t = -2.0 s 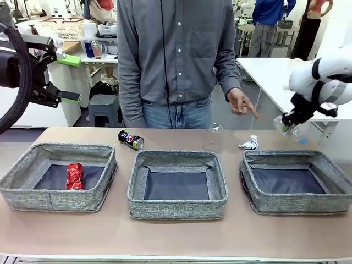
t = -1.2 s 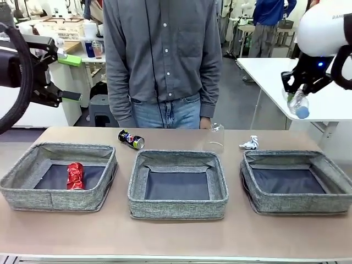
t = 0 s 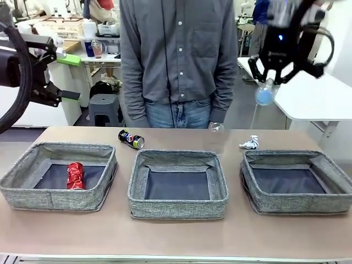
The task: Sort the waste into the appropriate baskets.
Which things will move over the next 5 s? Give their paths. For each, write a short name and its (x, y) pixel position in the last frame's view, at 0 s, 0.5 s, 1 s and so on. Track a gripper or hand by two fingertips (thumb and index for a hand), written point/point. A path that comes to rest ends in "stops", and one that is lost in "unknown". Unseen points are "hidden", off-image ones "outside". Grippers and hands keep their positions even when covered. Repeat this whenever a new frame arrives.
clear plastic bottle with blue cap: (265, 93) (220, 78) (199, 54) (197, 32) (198, 22) (197, 21) (192, 25) (194, 22) stops
person's hand: (210, 131)/(213, 141) (210, 132)/(214, 142) (210, 133)/(213, 142) (209, 133)/(212, 142) outside outside outside outside (249, 116)/(272, 124) (247, 126)/(269, 140) (247, 126)/(268, 140)
robot's right gripper: (268, 95)/(260, 94) (218, 82)/(211, 82) (201, 59)/(192, 60) (202, 28)/(192, 29) (201, 26)/(192, 27) (200, 27)/(191, 28) (197, 30)/(187, 31) stops

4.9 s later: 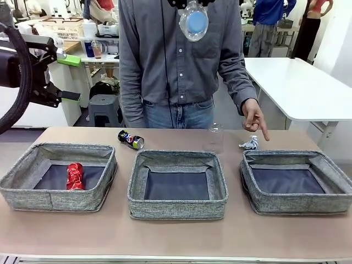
clear plastic bottle with blue cap: (194, 22) (195, 23) (240, 20) (285, 90) (301, 144) (298, 162) (293, 165) (279, 174) (268, 176) stops
person's hand: (247, 126)/(268, 140) (247, 126)/(268, 141) (247, 126)/(268, 140) (247, 126)/(269, 140) (247, 125)/(269, 139) (247, 124)/(268, 139) (247, 124)/(268, 139) (247, 124)/(268, 139) (233, 119)/(246, 129) (212, 116)/(214, 121) (206, 125)/(210, 131)
robot's right gripper: (197, 29)/(188, 29) (199, 29)/(190, 30) (245, 28)/(235, 29) (292, 84)/(284, 83) (304, 155)/(296, 153) (298, 163)/(291, 160) (302, 164)/(287, 157) (306, 165)/(283, 155) (311, 163)/(281, 149) (280, 128)/(257, 107) (242, 102)/(238, 66)

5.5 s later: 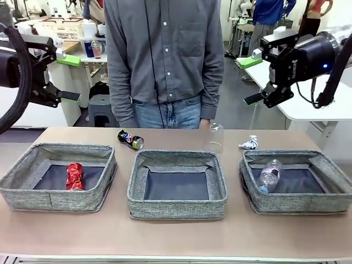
person's hand: (200, 134)/(205, 142) (205, 133)/(211, 142) (206, 133)/(211, 142) (198, 114)/(209, 127) (193, 103)/(208, 119) (193, 104)/(210, 120) stops
robot's right gripper: (245, 102)/(240, 66) (245, 102)/(239, 67) (245, 102)/(239, 67) (245, 102)/(239, 67) (245, 102)/(239, 67) (245, 102)/(239, 67) (253, 110)/(246, 82) (274, 121)/(277, 124) (274, 124)/(294, 138) (263, 100)/(273, 118) (249, 107)/(252, 124)

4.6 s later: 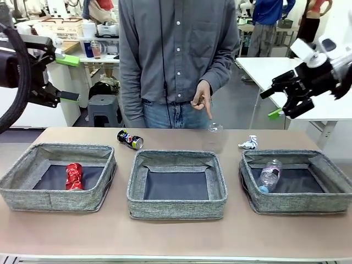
clear plastic cup: (215, 139) (215, 139) (215, 139) (215, 139) (215, 139) (215, 139) (215, 139) (215, 138) (215, 138) (222, 135) (246, 121)
person's hand: (194, 103)/(211, 119) (194, 103)/(212, 119) (194, 103)/(212, 119) (195, 103)/(212, 119) (195, 103)/(212, 119) (195, 103)/(211, 119) (195, 103)/(211, 119) (194, 103)/(211, 119) (194, 103)/(210, 119) (194, 107)/(209, 122) (200, 131)/(207, 140)
robot's right gripper: (261, 98)/(267, 116) (246, 110)/(249, 127) (230, 123)/(232, 136) (222, 123)/(224, 135) (221, 125)/(223, 136) (214, 128)/(215, 139) (211, 128)/(212, 138) (208, 132)/(209, 137) (209, 133)/(209, 136) (214, 131)/(215, 133) (237, 118)/(238, 119)

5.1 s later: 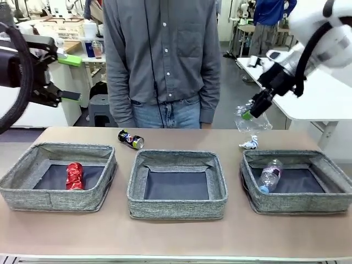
clear plastic cup: (251, 118) (255, 121) (249, 118) (229, 105) (188, 77) (166, 55) (181, 52) (190, 53) stops
person's hand: (201, 135)/(206, 144) (199, 135)/(203, 144) (197, 135)/(202, 144) outside outside outside outside outside outside outside (221, 112)/(226, 120)
robot's right gripper: (241, 120)/(241, 120) (251, 127)/(250, 128) (251, 126)/(249, 127) (225, 109)/(223, 109) (175, 82)/(170, 81) (155, 59)/(151, 58) (182, 59)/(177, 58) (185, 60)/(180, 60) stops

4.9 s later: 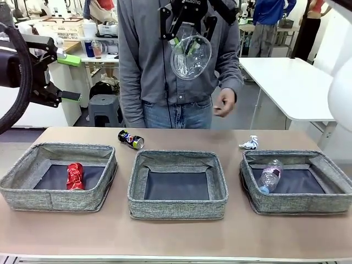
clear plastic cup: (190, 53) (190, 53) (193, 52) (219, 48) (269, 66) (291, 129) (295, 156) (293, 158) (292, 171) (292, 183) (294, 183)
person's hand: (215, 108)/(216, 115) (245, 128)/(270, 141) (245, 126)/(270, 140) (246, 126)/(270, 139) (245, 126)/(269, 140) (246, 128)/(269, 141) (246, 128)/(270, 141) (246, 128)/(269, 141) (245, 128)/(269, 141) (238, 123)/(252, 133) (224, 120)/(225, 127)
robot's right gripper: (185, 60)/(180, 60) (185, 60)/(180, 60) (185, 60)/(180, 60) (210, 51)/(205, 50) (266, 73)/(261, 73) (291, 142)/(286, 141) (286, 155)/(282, 153) (292, 155)/(276, 150) (294, 155)/(275, 148) (300, 153)/(272, 143) (264, 126)/(244, 108)

